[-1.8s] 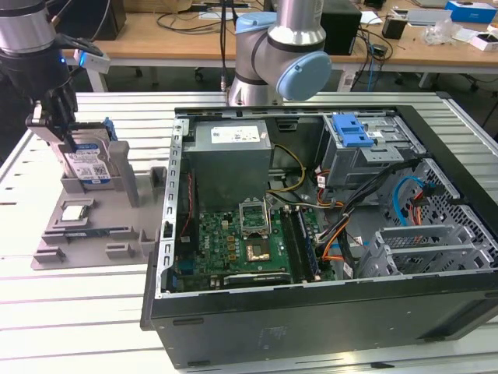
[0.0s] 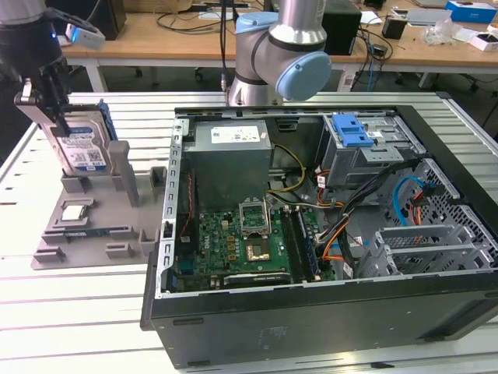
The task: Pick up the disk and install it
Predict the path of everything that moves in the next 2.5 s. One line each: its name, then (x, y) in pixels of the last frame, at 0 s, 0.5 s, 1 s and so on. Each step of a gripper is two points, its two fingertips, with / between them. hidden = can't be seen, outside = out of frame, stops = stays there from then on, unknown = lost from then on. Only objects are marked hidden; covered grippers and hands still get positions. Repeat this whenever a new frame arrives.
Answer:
hard disk in blue caddy: (80, 140) (78, 134) (76, 127) (74, 122) (71, 112) (68, 105)
robot gripper: (60, 135)/(63, 128) (56, 127)/(60, 120) (53, 120)/(57, 113) (51, 114)/(54, 107) (46, 105)/(49, 98) (43, 97)/(46, 90)

